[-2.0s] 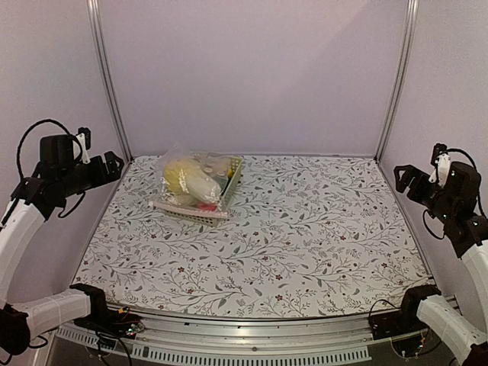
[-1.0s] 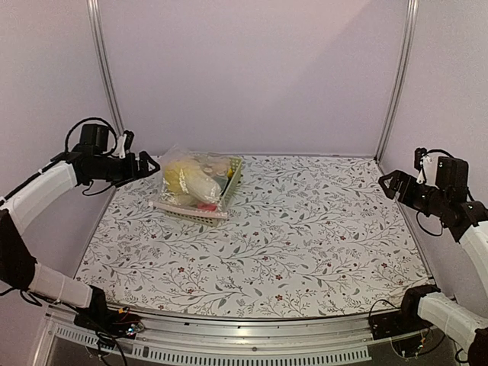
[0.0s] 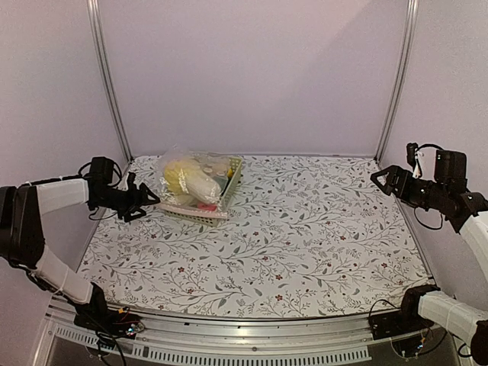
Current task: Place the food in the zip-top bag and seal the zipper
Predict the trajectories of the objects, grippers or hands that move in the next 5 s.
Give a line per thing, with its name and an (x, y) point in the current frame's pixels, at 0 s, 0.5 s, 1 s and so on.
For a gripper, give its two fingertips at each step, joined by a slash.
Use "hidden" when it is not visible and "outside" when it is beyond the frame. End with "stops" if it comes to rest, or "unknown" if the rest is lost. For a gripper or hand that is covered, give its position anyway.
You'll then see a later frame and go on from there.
clear zip-top bag: (193, 183) (193, 183) (195, 182) (198, 178) (211, 177) (252, 224) (270, 256) (264, 267) (252, 273) (253, 270) (251, 267)
robot's left gripper: (145, 213)/(159, 200) (151, 211)/(160, 201) (154, 202)/(157, 198) (156, 183)/(157, 182) (194, 165)/(195, 165) (252, 215)/(252, 216) (248, 229)/(248, 231) (246, 235)/(245, 237) (230, 219)/(230, 220) (232, 223)/(232, 224) (233, 226)/(232, 227)
robot's right gripper: (372, 177)/(391, 187) (372, 177)/(391, 187) (372, 177)/(391, 188) (373, 177)/(392, 187) (351, 174)/(371, 176) (332, 181)/(348, 172) (296, 200)/(303, 183) (261, 218)/(265, 199) (259, 234)/(264, 218) (264, 226)/(269, 206) (246, 224)/(249, 205)

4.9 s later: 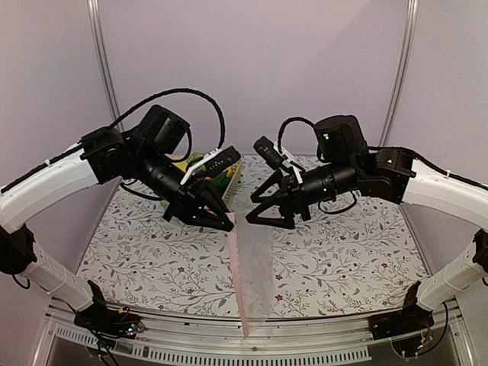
clear zip-top bag: (252, 267) (251, 268) (254, 256) (257, 246) (260, 246) (261, 246) (261, 245) (262, 244) (266, 239) (273, 232) (269, 239)
robot's left gripper: (233, 225)/(232, 226) (234, 227)/(233, 228) (238, 211)/(232, 228) (230, 177)/(234, 202) (238, 185)/(245, 201) (243, 193)/(246, 200) (244, 195)/(246, 199) (246, 198)/(246, 199) (245, 197)/(246, 198) (247, 197)/(247, 198) (251, 196)/(251, 197)
robot's right gripper: (249, 220)/(252, 200) (242, 228)/(242, 218) (245, 220)/(245, 220) (259, 193)/(259, 193) (256, 203)/(256, 203) (256, 202)/(257, 202) (256, 202)/(257, 202) (257, 200)/(257, 200) (258, 198)/(259, 197) (261, 195)/(261, 195) (269, 193)/(269, 193)

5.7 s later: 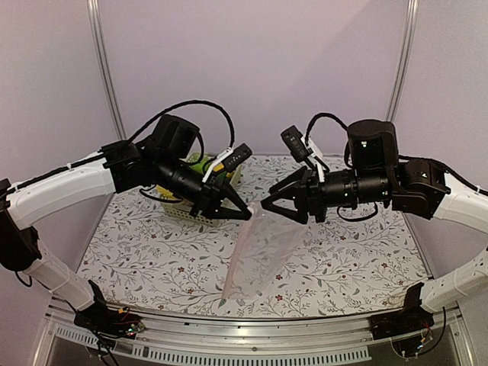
clear zip-top bag: (264, 250) (262, 258) (264, 259) (264, 258) (267, 250) (270, 242) (273, 232) (282, 225) (298, 220) (305, 213) (309, 210)
robot's right gripper: (263, 204)/(270, 192) (256, 216)/(259, 209) (255, 214)/(255, 214) (257, 209)/(257, 209) (262, 200)/(262, 200) (270, 186)/(270, 185) (276, 175)/(276, 175) (286, 164)/(286, 164) (298, 155)/(298, 155) (310, 146)/(310, 146) (318, 142)/(318, 142)

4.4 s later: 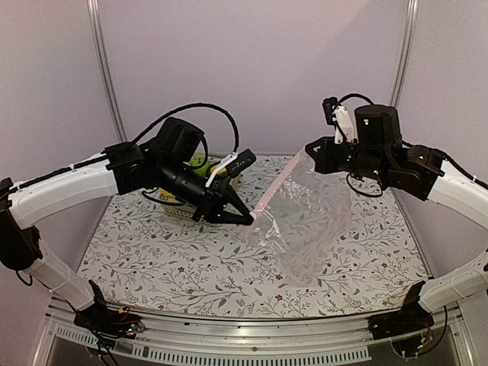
clear zip-top bag: (303, 214) (309, 210) (313, 206) (306, 204) (279, 214) (277, 232) (276, 232) (274, 230) (265, 213) (242, 189) (243, 194)
robot's left gripper: (252, 221)/(252, 222) (252, 221)/(252, 221) (252, 221)/(252, 222) (253, 218)/(252, 229) (242, 192)/(244, 209) (250, 206)/(250, 213) (254, 214)/(254, 217) (256, 218)/(256, 218) (244, 198)/(244, 198) (228, 177)/(228, 177) (231, 185)/(231, 185)
robot's right gripper: (308, 147)/(309, 147) (317, 143)/(317, 143) (324, 139)/(324, 139) (321, 136)/(321, 136) (282, 165)/(282, 165) (276, 175)/(276, 175) (276, 176)/(276, 176) (272, 175)/(273, 174) (284, 157)/(303, 150) (272, 169)/(298, 164) (234, 204)/(256, 198)

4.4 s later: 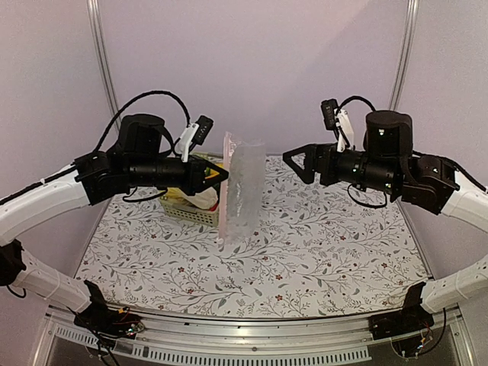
clear zip-top bag: (242, 188) (243, 193) (244, 198) (243, 198) (247, 196) (249, 196) (250, 196) (250, 196) (250, 196) (247, 192) (242, 186)
robot's left gripper: (227, 174)/(227, 174) (231, 184)/(231, 184) (231, 185)/(231, 185) (231, 184)/(231, 184) (225, 176)/(236, 180) (239, 189)/(243, 191) (238, 187)/(242, 189) (237, 181)/(240, 182) (239, 183)/(239, 183) (227, 182)/(227, 182) (214, 177)/(214, 177)
robot's right gripper: (284, 157)/(309, 154) (239, 204)/(262, 196) (227, 203)/(242, 199) (232, 199)/(232, 199) (242, 200)/(242, 200) (248, 190)/(248, 190) (247, 192)/(247, 192) (247, 192)/(247, 192) (247, 192)/(247, 192) (250, 192)/(250, 192) (264, 194)/(264, 194)

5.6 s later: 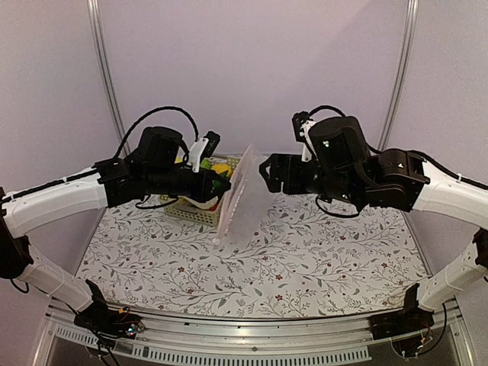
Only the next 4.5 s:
clear zip-top bag: (246, 197) (247, 202) (248, 204) (249, 206) (255, 204) (294, 175) (310, 206) (284, 227) (271, 227) (268, 226)
robot's left gripper: (230, 186)/(230, 186) (235, 191)/(235, 191) (237, 195)/(237, 195) (228, 190)/(228, 190) (225, 190)/(225, 190) (221, 179)/(237, 186) (235, 185)/(249, 190) (235, 226)/(250, 226) (240, 229)/(250, 227) (241, 223)/(242, 223)
robot's right gripper: (260, 169)/(292, 169) (249, 180)/(284, 179) (242, 179)/(277, 178) (262, 195)/(282, 193) (278, 203)/(279, 203) (307, 165)/(307, 165) (309, 182)/(309, 182) (266, 215)/(267, 214) (254, 210)/(254, 210) (256, 209)/(256, 209)

